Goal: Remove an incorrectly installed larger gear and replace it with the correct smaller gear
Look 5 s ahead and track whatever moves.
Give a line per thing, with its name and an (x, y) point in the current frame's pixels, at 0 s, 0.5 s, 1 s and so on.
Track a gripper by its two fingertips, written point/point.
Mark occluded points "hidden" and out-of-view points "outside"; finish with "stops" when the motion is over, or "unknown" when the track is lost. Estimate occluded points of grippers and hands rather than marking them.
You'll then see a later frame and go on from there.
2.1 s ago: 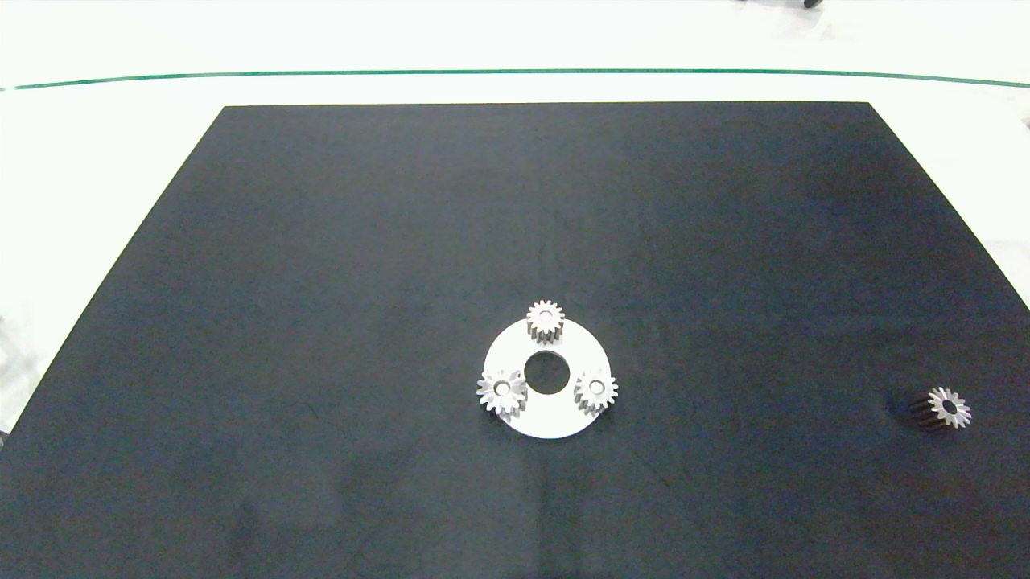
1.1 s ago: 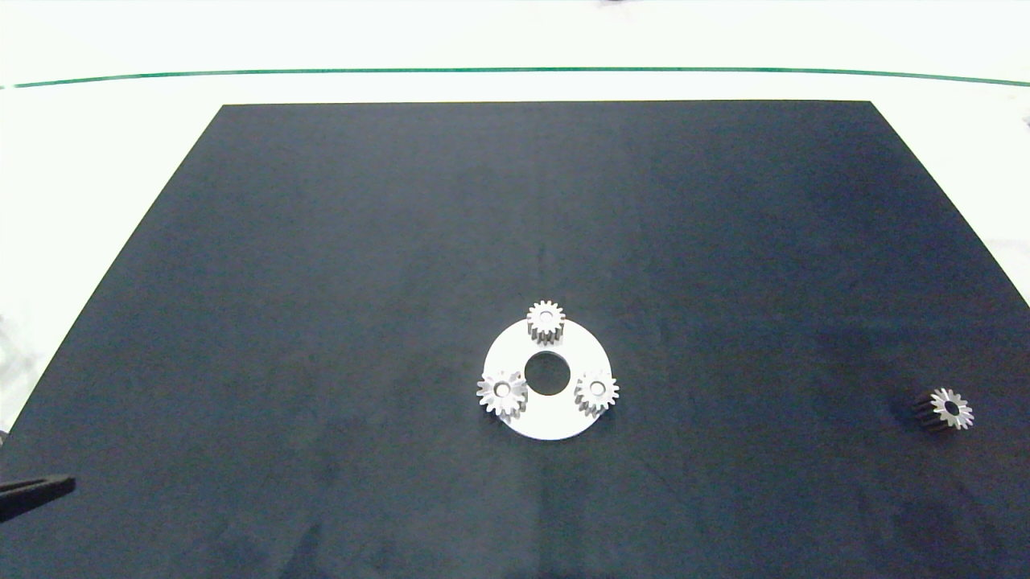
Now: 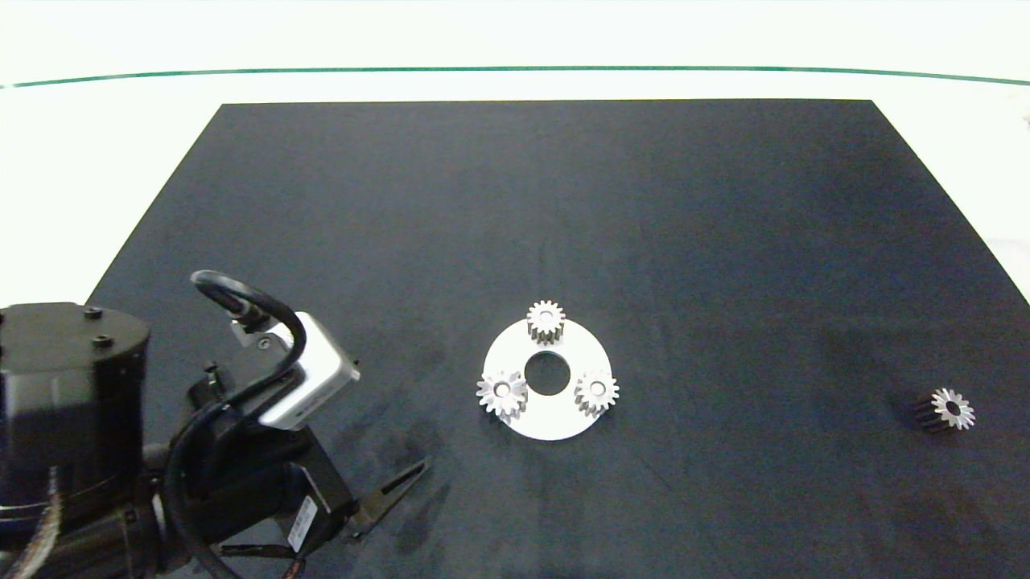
robot's left gripper: (360, 373)/(427, 469) (409, 375)/(474, 461) (461, 368)/(529, 446) (478, 360)/(546, 434) (486, 361)/(550, 429) (489, 367)/(542, 422) (495, 375)/(537, 419) (501, 381)/(532, 414) (505, 386)/(527, 409) stops

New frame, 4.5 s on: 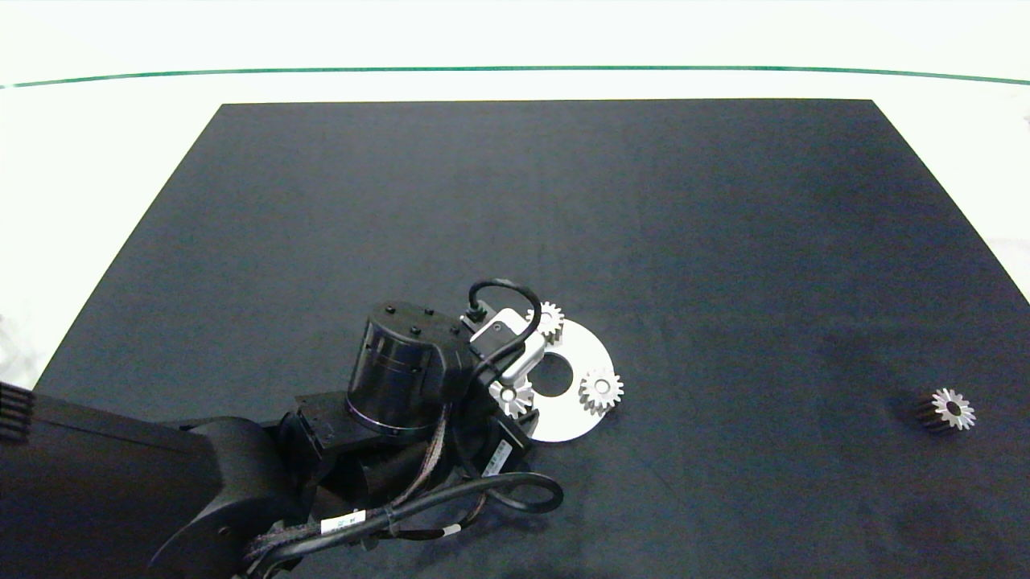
larger silver gear: (510, 397) (510, 394) (506, 392) (483, 382) (436, 364) (376, 368) (317, 371) (275, 376) (272, 387) (277, 396) (283, 403)
robot's left gripper: (509, 391)/(526, 408) (509, 389)/(526, 406) (508, 382)/(525, 400) (485, 378)/(502, 396) (435, 356)/(453, 373) (332, 334)/(352, 347) (274, 351)/(295, 363) (272, 371)/(290, 380) (266, 384)/(282, 392) (239, 373)/(321, 414) (243, 384)/(325, 424)

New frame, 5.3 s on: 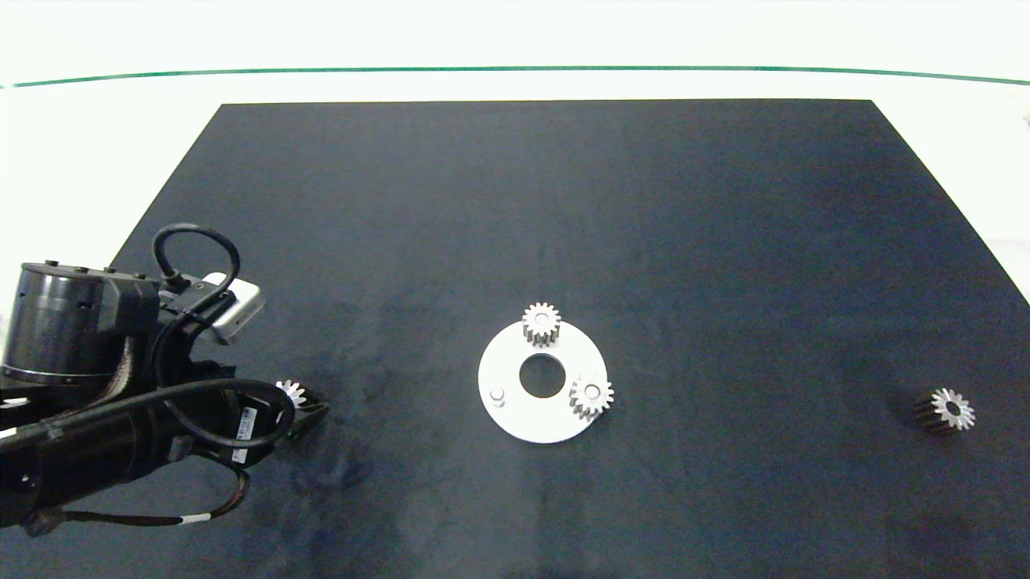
robot's left gripper: (237, 374)/(321, 411) (158, 324)/(266, 351) (31, 275)/(172, 298) outside/(130, 286) outside/(129, 295) outside/(131, 305) outside/(135, 316) outside/(136, 320) outside/(139, 328) stops
robot's right gripper: outside outside outside (1022, 389)/outside (971, 385)/outside (927, 402)/outside (915, 408)/(1012, 445) (923, 405)/(1003, 437) (931, 406)/(995, 432) (940, 408)/(989, 428) (952, 411)/(986, 425)

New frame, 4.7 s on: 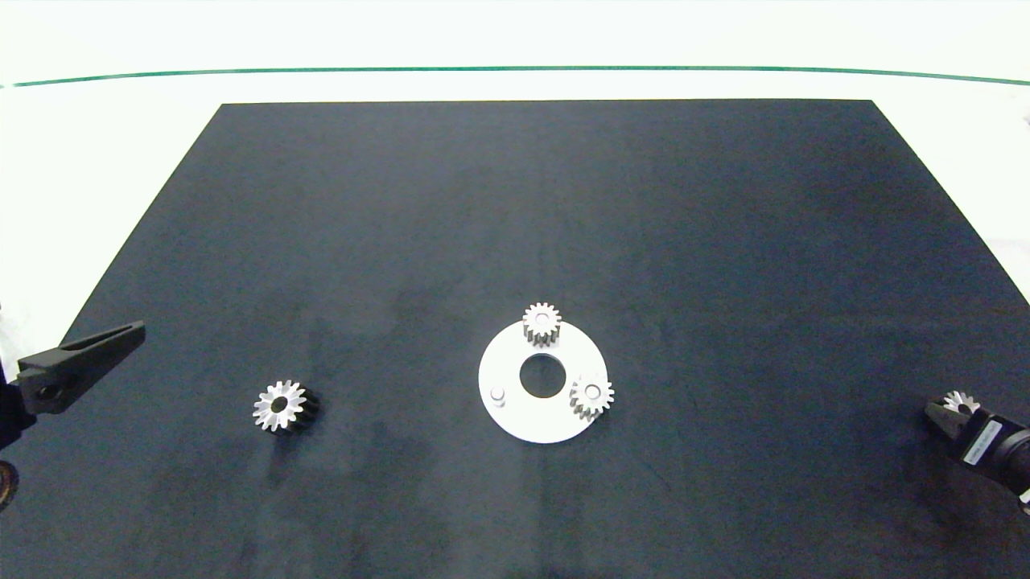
smaller silver gear: (956, 410) (959, 411) (960, 409) (957, 386) (924, 376) (862, 370) (765, 376) (672, 380) (608, 381) (554, 382) (521, 382)
robot's left gripper: outside/(141, 332) outside/(142, 336) (1, 320)/(147, 345) outside/(141, 346) outside/(105, 372) outside/(30, 457) outside outside outside outside outside
robot's right gripper: (944, 409)/(988, 427) (955, 412)/(984, 424) (960, 414)/(980, 422) (962, 391)/(981, 397) (917, 380)/(935, 380) (855, 377)/(871, 372) (762, 380)/(775, 369) (664, 389)/(676, 375) (602, 403)/(613, 387) (546, 397)/(558, 380) (513, 390)/(525, 375)

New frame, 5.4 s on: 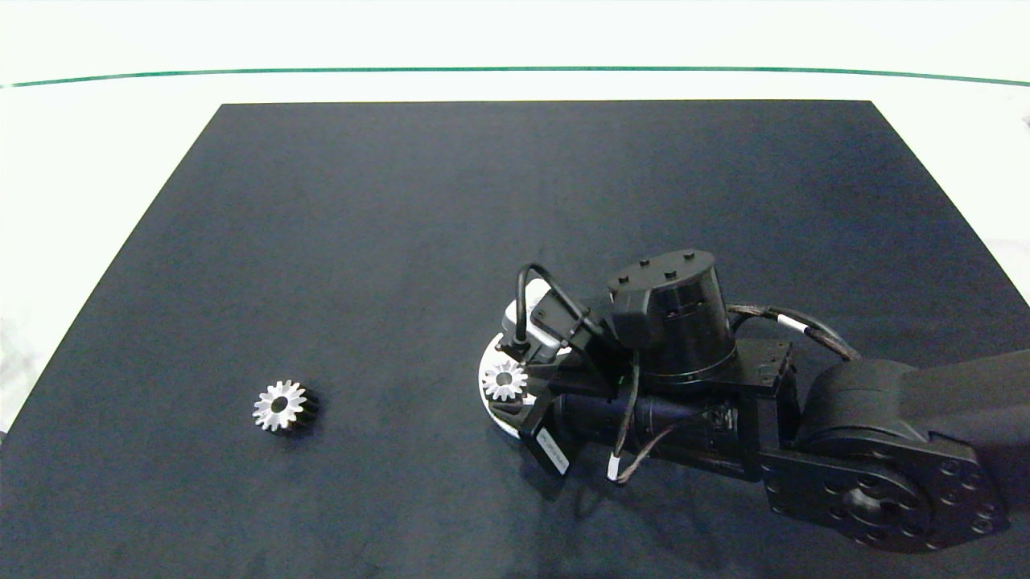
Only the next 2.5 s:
robot's right gripper: (502, 391)/(514, 376) (498, 388)/(509, 374) (494, 398)/(506, 383) (472, 428)/(532, 354) (473, 427)/(534, 352) (495, 395)/(561, 324)

